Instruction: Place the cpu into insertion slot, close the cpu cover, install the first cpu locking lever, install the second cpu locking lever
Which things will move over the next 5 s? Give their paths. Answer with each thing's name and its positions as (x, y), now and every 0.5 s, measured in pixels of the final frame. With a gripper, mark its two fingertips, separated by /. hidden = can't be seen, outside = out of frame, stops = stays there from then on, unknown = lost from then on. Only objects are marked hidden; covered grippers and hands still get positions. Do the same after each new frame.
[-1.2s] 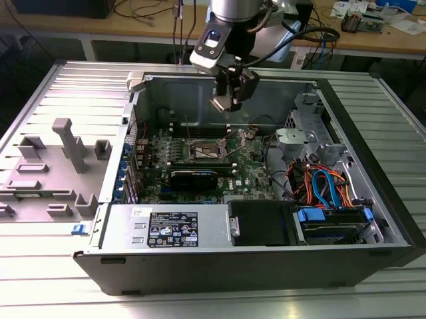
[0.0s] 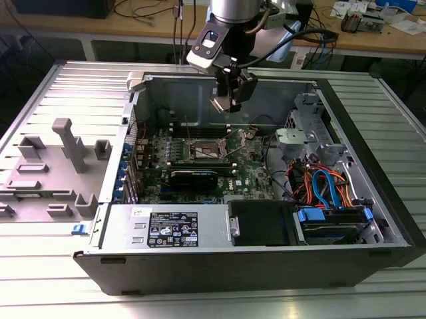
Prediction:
silver square CPU: (222, 104) (222, 104) (222, 104) (222, 104) (222, 104) (222, 104) (222, 105) (222, 105) (221, 107) (220, 109) (219, 112)
gripper: (233, 110)/(223, 98) (233, 111)/(223, 98) (233, 111)/(224, 98) (232, 112)/(225, 98) (232, 112)/(225, 98) (232, 112)/(225, 98) (232, 112)/(225, 98) (232, 113)/(225, 99) (230, 116)/(225, 102) (227, 119)/(223, 105) (225, 121)/(222, 107)

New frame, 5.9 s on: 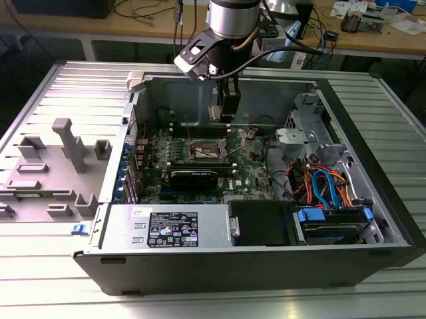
silver square CPU: (219, 113) (219, 114) (219, 115) (218, 116) (218, 117) (218, 118) (218, 119) (217, 120) (216, 122) (215, 123) (214, 125)
gripper: (225, 121)/(222, 107) (225, 121)/(222, 107) (224, 123)/(222, 109) (223, 125)/(222, 111) (223, 128)/(222, 114) (223, 128)/(222, 114) (223, 128)/(222, 114) (223, 128)/(222, 114) (224, 129)/(223, 115) (222, 132)/(220, 118) (218, 134)/(217, 120)

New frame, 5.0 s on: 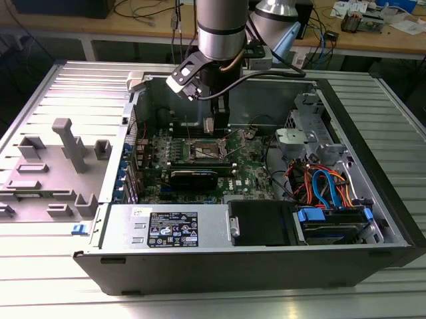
silver square CPU: (214, 125) (213, 125) (213, 126) (213, 126) (211, 129) (209, 132) (208, 135) (207, 138) (207, 141) (206, 144) (206, 145)
gripper: (218, 134)/(217, 120) (218, 134)/(216, 120) (218, 134)/(216, 120) (217, 134)/(216, 120) (215, 138)/(213, 123) (213, 141)/(212, 127) (212, 144)/(211, 130) (211, 147)/(210, 133) (210, 150)/(209, 136) (209, 153)/(208, 139) (209, 154)/(208, 141)

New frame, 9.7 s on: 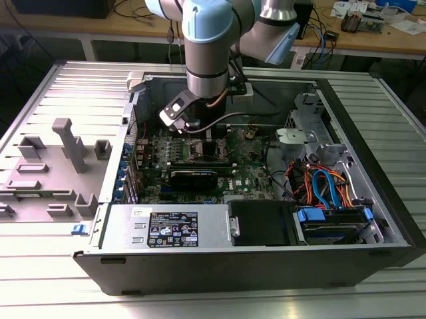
gripper: (209, 158)/(208, 144) (209, 158)/(208, 144) (209, 158)/(208, 144) (209, 158)/(208, 144) (209, 158)/(208, 144) (208, 158)/(208, 145) (208, 159)/(208, 143) (208, 158)/(208, 143) (208, 157)/(208, 141) (208, 154)/(207, 140) (207, 147)/(207, 144)

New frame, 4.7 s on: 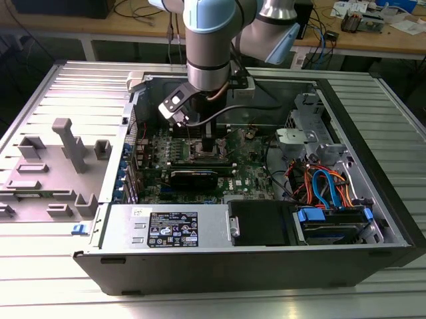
gripper: (208, 151)/(207, 142) (207, 145)/(207, 144) stops

